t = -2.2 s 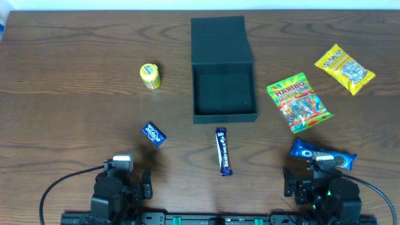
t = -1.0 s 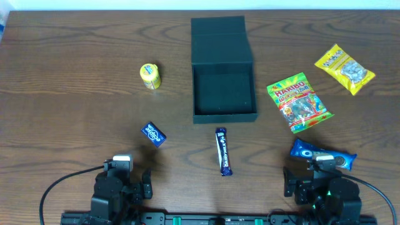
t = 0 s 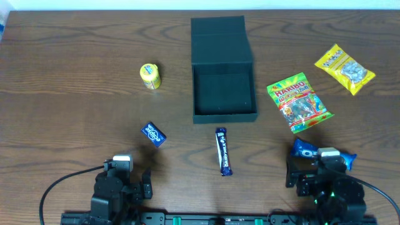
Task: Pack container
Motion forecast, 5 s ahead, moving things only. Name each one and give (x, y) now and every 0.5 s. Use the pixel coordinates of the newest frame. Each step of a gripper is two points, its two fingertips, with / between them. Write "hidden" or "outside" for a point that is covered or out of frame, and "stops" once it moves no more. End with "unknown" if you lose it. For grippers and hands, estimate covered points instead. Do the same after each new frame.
right gripper: (289, 156)/(328, 155) (292, 143)/(329, 141) (293, 132)/(333, 129) (290, 119)/(333, 120) (282, 122)/(327, 122) (288, 96)/(329, 89) (291, 92)/(327, 83) (290, 96)/(323, 87) (286, 100)/(319, 90) stops

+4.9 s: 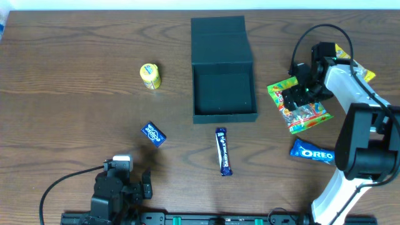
green Haribo candy bag: (299, 105) (298, 106) (298, 106) (298, 106) (298, 105) (299, 104) (297, 103) (299, 96) (299, 76) (253, 81) (233, 75)
right gripper: (285, 103)/(317, 92) (286, 103)/(316, 93) (287, 103)/(315, 94) (289, 102)/(312, 95) (292, 100)/(306, 97) (294, 99)/(301, 97) (294, 98)/(300, 96) (297, 94)/(303, 93) (299, 84)/(305, 84) (256, 86)/(262, 87) (236, 75)/(241, 75)

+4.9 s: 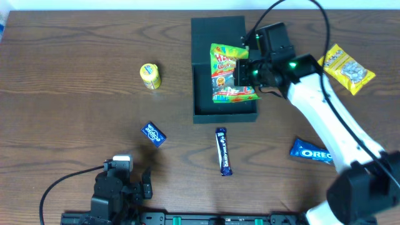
green Haribo candy bag: (233, 74) (235, 79) (238, 84) (239, 87) (237, 90) (236, 93) stops
right gripper: (236, 74)/(241, 74) (236, 78)/(242, 78) (236, 82)/(242, 82) (235, 85)/(241, 85) (234, 87)/(240, 87) (233, 90)/(239, 90) (232, 91)/(242, 89) (233, 87)/(253, 83) (251, 91)/(281, 87) (290, 118)/(326, 117) (303, 140)/(342, 140)

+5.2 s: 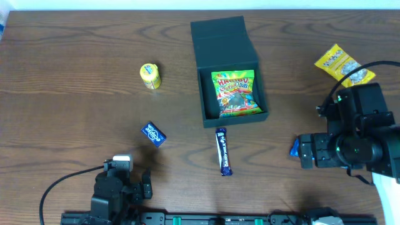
right gripper: (301, 148)/(341, 147) (308, 143)/(343, 153) (316, 139)/(345, 160) (317, 146)/(330, 139) (318, 153)/(316, 119) (323, 159)/(322, 127) (321, 166)/(321, 134) (322, 171)/(322, 137) (321, 170)/(321, 139) (320, 169)/(320, 145) (320, 166)/(320, 151)

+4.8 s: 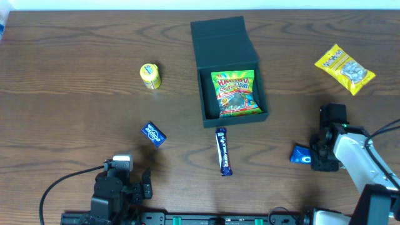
blue Oreo pack: (323, 157) (323, 158) (324, 158) (324, 157) (326, 125) (278, 89) (235, 76) (216, 86) (215, 86) (212, 88) (211, 92)
right gripper: (320, 166)/(320, 151) (320, 166)/(320, 151) (321, 166)/(321, 151) (322, 165)/(321, 150) (326, 133)/(320, 119) (275, 94)/(284, 93) (231, 82)/(245, 80) (213, 86)/(224, 83) (208, 86)/(221, 84) (206, 88)/(219, 86) (205, 92)/(217, 90)

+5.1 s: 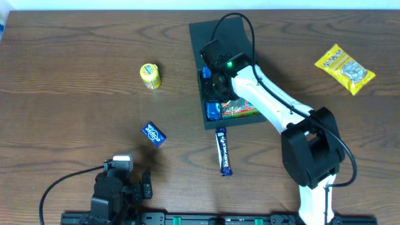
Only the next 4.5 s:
blue Oreo pack: (211, 93) (210, 94) (209, 96) (207, 99) stops
right gripper: (204, 92)/(217, 91) (204, 94)/(218, 92) (214, 85)/(233, 82) (227, 72)/(252, 69) (267, 62)/(295, 64) (325, 52)/(355, 64) (339, 57)/(372, 59) (352, 69)/(378, 70) (344, 71)/(370, 67) (341, 64)/(368, 56)

